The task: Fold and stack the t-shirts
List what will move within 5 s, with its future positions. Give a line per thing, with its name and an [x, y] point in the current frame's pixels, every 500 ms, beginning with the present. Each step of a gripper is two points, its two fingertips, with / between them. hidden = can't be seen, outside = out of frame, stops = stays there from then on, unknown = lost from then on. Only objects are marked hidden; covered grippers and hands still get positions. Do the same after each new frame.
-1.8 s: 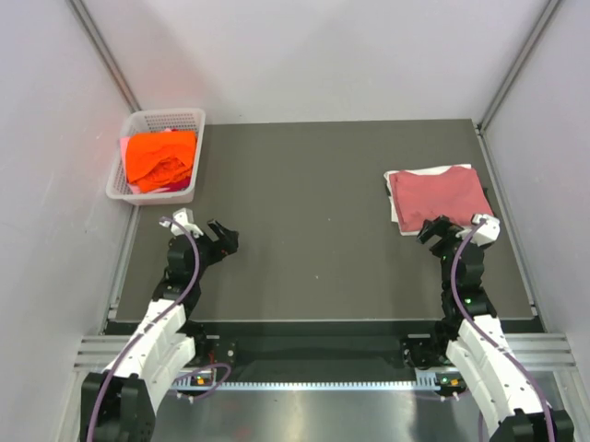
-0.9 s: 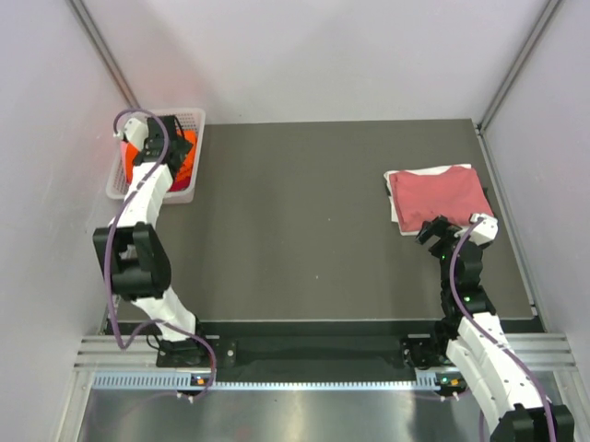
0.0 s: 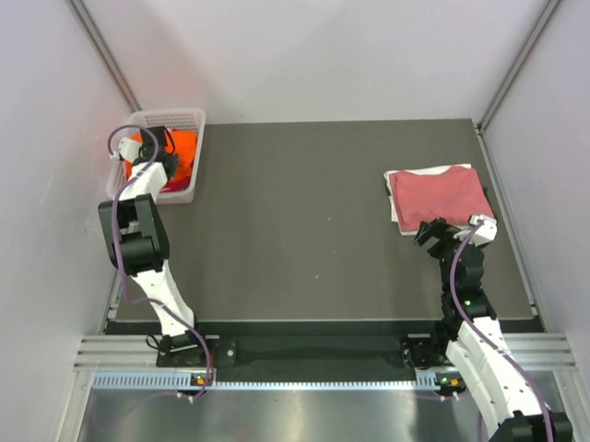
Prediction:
orange t-shirt: [160, 158] [181, 146] [257, 179] [320, 236] stops
stack of folded pink and white t-shirts: [438, 199] [438, 199] [438, 199] [438, 199] [438, 199] [447, 198] [457, 199] stops
robot's left gripper: [171, 167]/[171, 167] [163, 118]/[163, 118] [269, 93]/[269, 93] [238, 191]/[262, 172] [249, 217]/[275, 209] [259, 220]/[284, 217] [275, 229]/[300, 230] [283, 221]/[302, 223] [287, 222]/[295, 222] [292, 212]/[305, 212] [286, 216]/[302, 216]
robot's right gripper: [424, 222]/[453, 234] [423, 223]/[453, 235] [422, 224]/[452, 237] [417, 223]/[446, 233] [390, 206]/[397, 207] [394, 211]/[396, 211] [380, 205]/[411, 206] [365, 231]/[387, 230] [354, 257]/[377, 255] [349, 270]/[362, 269] [359, 267]/[359, 267]

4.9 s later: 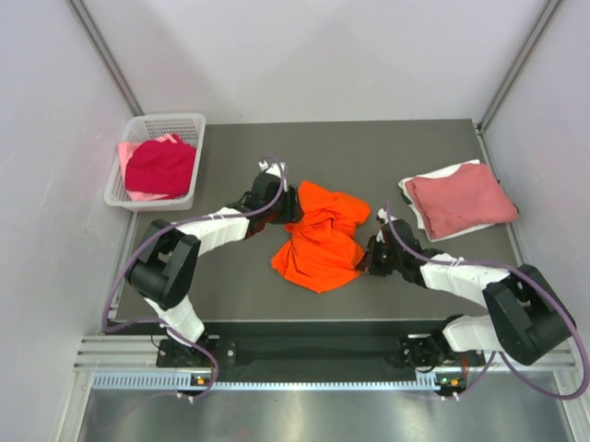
orange t-shirt: [322, 237] [328, 231] [335, 211] [316, 178] [317, 210] [317, 158] [316, 156] [316, 179] [317, 198] stops
robot's left gripper: [287, 214]/[303, 214] [297, 222]/[297, 222] [253, 140]/[253, 140] [171, 96]/[171, 96] [144, 106]/[144, 106] [187, 96]/[187, 96] [211, 173]/[211, 173] [199, 231]/[214, 215] [215, 239]/[229, 226] [219, 221]/[234, 208] [217, 221]/[231, 209]
robot's right gripper: [357, 267]/[357, 267] [373, 250]/[373, 250] [403, 186]/[403, 186] [444, 151]/[444, 151] [481, 136]/[481, 136] [430, 80]/[430, 80] [413, 179]/[414, 179] [407, 226]/[427, 232] [396, 220]/[410, 224] [389, 209]/[402, 213] [394, 212]/[397, 213]

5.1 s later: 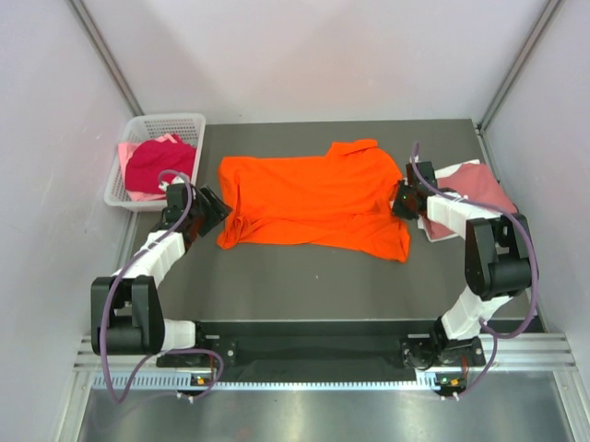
orange t-shirt: [317, 199] [317, 199] [317, 199] [317, 199] [317, 199] [313, 201] [312, 202] [312, 202] [312, 202] [312, 203] [313, 212]
robot's left gripper: [217, 221]/[231, 209] [215, 220]/[230, 208] [218, 221]/[233, 209] [229, 227]/[245, 218] [234, 222]/[234, 222] [180, 228]/[180, 228] [191, 244]/[191, 244] [189, 247]/[189, 247] [189, 247]/[189, 247] [193, 250]/[193, 250] [201, 255]/[201, 255]
robot's right gripper: [392, 213]/[394, 213] [391, 218]/[401, 221] [394, 218]/[394, 218] [394, 208]/[394, 208] [395, 216]/[395, 216] [396, 218]/[398, 219] [377, 227]/[388, 228] [364, 220]/[373, 220] [364, 220]/[369, 220] [380, 215]/[380, 215] [395, 235]/[396, 235]

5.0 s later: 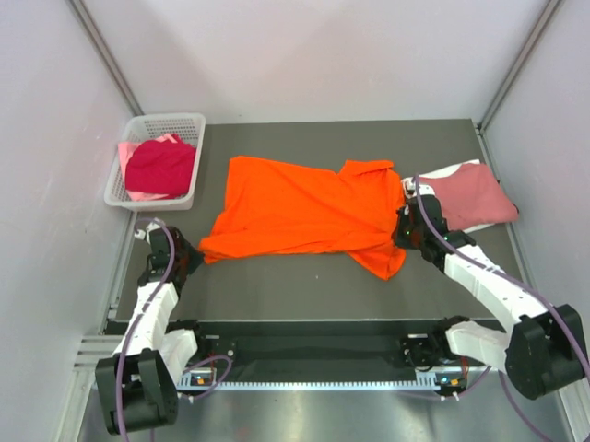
orange t-shirt: [313, 213] [312, 212] [311, 208] [312, 207] [312, 208] [312, 210] [314, 214] [320, 220] [327, 225] [324, 227] [318, 240]
robot's left gripper: [202, 255]/[202, 255] [205, 255]/[205, 255] [205, 238]/[205, 238] [204, 244]/[204, 244] [203, 246]/[203, 246] [203, 248]/[203, 247] [203, 254]/[212, 245] [224, 261]/[238, 249] [236, 237]/[252, 228] [239, 240]/[239, 240] [219, 247]/[219, 247]
robot's right gripper: [395, 235]/[396, 235] [379, 219]/[379, 219] [374, 208]/[381, 209] [377, 222]/[388, 223] [375, 211]/[380, 212] [383, 213]/[383, 213] [406, 232]/[406, 232] [415, 233]/[415, 233] [406, 239]/[406, 239] [395, 244]/[395, 244] [381, 266]/[396, 267]

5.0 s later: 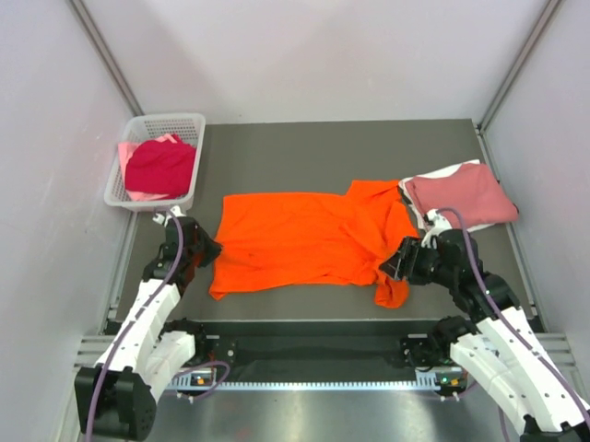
orange t-shirt: [317, 241] [319, 242] [319, 242] [319, 242] [319, 242] [318, 243] [315, 244] [315, 244] [317, 241] [315, 218] [325, 200]
robot's left gripper: [219, 247]/[219, 247] [204, 250]/[222, 236] [219, 214]/[235, 204] [222, 200]/[229, 196] [224, 205]/[229, 201] [213, 209]/[213, 209] [212, 207]/[212, 207] [212, 207]/[212, 207] [212, 207]/[212, 207] [208, 177]/[208, 177] [173, 149]/[173, 149]
robot's right gripper: [381, 266]/[396, 267] [371, 204]/[387, 205] [364, 178]/[378, 179] [368, 177]/[382, 178] [369, 179]/[384, 180] [370, 180]/[386, 181] [367, 179]/[382, 181] [369, 178]/[379, 180] [372, 170]/[372, 170] [385, 131]/[386, 131] [461, 130]/[461, 130]

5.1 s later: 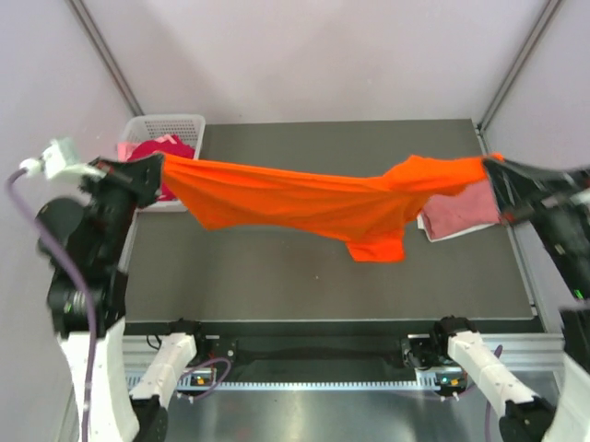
orange t-shirt: [326, 198] [368, 259] [308, 231] [306, 105] [311, 163] [314, 194] [310, 199] [308, 199] [308, 195] [307, 193] [306, 191]
robot's left gripper: [160, 152]/[160, 152] [127, 129]/[127, 129] [198, 136]/[198, 136] [164, 66]/[164, 66] [220, 206]/[220, 206] [208, 248]/[208, 248] [206, 260]/[206, 260] [203, 239]/[203, 239] [205, 231]/[205, 231] [204, 220]/[204, 220] [204, 215]/[204, 215]
robot's right gripper: [489, 152]/[489, 152] outside [414, 99]/[414, 99] [456, 40]/[456, 40] [397, 198]/[397, 198] [395, 244]/[395, 244] [393, 234]/[393, 234] [384, 187]/[384, 187] [378, 178]/[378, 178] [373, 171]/[373, 171] [370, 159]/[370, 159]

